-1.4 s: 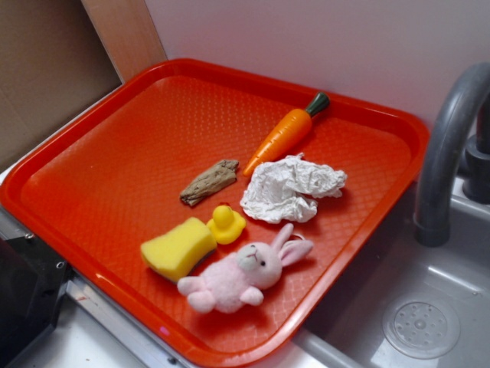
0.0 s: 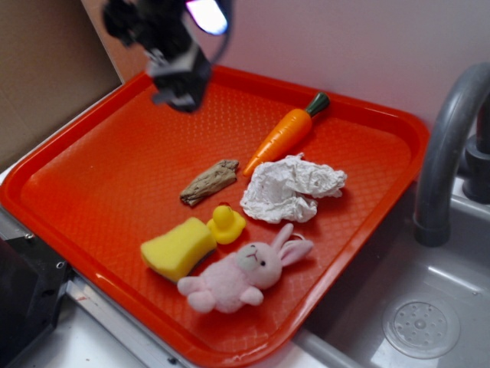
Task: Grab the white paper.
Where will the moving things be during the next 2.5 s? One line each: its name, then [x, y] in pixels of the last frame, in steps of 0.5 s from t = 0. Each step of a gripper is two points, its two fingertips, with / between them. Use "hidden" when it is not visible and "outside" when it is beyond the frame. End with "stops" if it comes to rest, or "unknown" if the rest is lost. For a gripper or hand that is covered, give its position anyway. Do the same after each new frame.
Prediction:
crumpled white paper: [289, 189] [289, 189] [289, 189] [288, 182] [271, 142] [254, 103]
black robot gripper: [181, 108]/[207, 71] [247, 179]/[272, 131] [256, 203]/[282, 152] [273, 214]/[292, 166] [266, 173]/[279, 136] [259, 132]/[266, 107]

